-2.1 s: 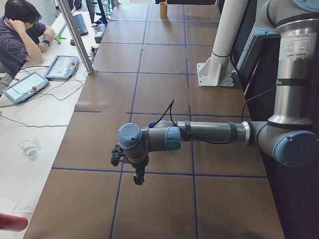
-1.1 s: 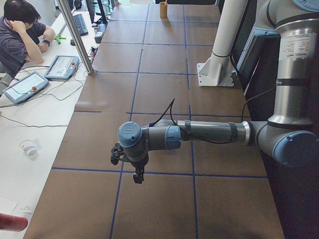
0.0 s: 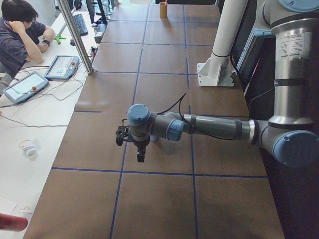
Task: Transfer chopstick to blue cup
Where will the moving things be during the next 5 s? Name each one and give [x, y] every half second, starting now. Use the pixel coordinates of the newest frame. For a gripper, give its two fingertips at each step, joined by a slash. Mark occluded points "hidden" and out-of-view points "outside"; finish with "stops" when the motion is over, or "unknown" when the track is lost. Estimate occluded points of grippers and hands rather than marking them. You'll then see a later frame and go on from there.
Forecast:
blue cup: [155, 131] [155, 131] [155, 131] [155, 131] [155, 131] [155, 126] [155, 107] [155, 88] [155, 73] [156, 70] [157, 67]
robot's left gripper: [145, 153]/[146, 137] [154, 138]/[153, 124] [155, 140]/[154, 127] [155, 143]/[154, 129] [155, 141]/[155, 128] [156, 139]/[155, 131] [155, 131]/[155, 130] [152, 104]/[152, 104] [160, 69]/[160, 69] stops

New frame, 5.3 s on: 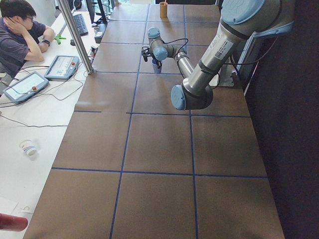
robot's left gripper: [159, 68]/[159, 68] [160, 69]/[159, 68] [159, 70]/[155, 61] [156, 66]/[152, 56] [151, 69]/[147, 58] [150, 70]/[146, 59] [150, 70]/[146, 58] [150, 72]/[147, 60] stops

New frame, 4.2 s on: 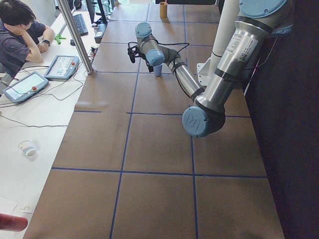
pink chopstick: [164, 6] [164, 6] [164, 6] [163, 6] [162, 5] hidden hidden hidden hidden hidden [147, 29]
robot's left gripper: [151, 72]/[147, 61] [152, 72]/[148, 61] [152, 72]/[149, 60] [152, 72]/[149, 60] [152, 72]/[149, 60] [152, 71]/[149, 59] [153, 69]/[150, 57] [151, 71]/[147, 59] [145, 90]/[144, 78] [143, 116]/[144, 102] [138, 140]/[141, 125]
robot's right gripper: outside outside outside outside outside outside outside outside outside [145, 5]/[146, 4] [154, 22]/[154, 22]

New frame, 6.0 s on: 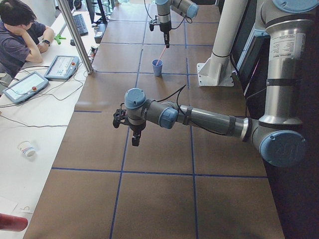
robot's left gripper: [137, 144]/[141, 129] [137, 144]/[141, 129] [137, 143]/[140, 128] [137, 144]/[141, 129] [140, 148]/[143, 132] [141, 156]/[144, 140] [142, 173]/[146, 156] [147, 177]/[150, 159] stops
robot's right gripper: [167, 47]/[167, 47] [168, 49]/[168, 48] [167, 51]/[167, 46] [163, 43]/[163, 37] [157, 31]/[156, 25] [153, 17]/[152, 11] [151, 9]/[150, 5] [153, 7]/[153, 3] [155, 1]/outside outside outside

